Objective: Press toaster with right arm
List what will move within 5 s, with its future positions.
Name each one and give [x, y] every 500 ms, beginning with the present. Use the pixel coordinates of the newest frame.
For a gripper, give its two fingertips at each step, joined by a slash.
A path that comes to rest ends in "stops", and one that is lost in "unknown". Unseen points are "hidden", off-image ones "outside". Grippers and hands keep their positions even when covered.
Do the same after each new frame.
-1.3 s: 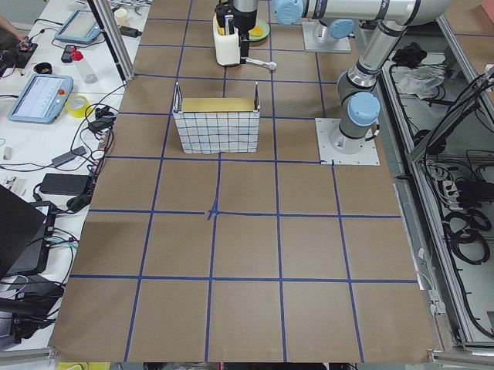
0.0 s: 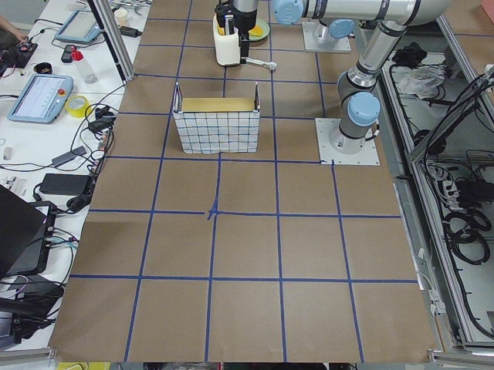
left gripper: outside outside outside [227, 12]/[227, 12] [226, 19]/[226, 19] [226, 25]/[226, 25] [226, 29]/[226, 29] [226, 32]/[226, 32] [226, 34]/[226, 34] stops

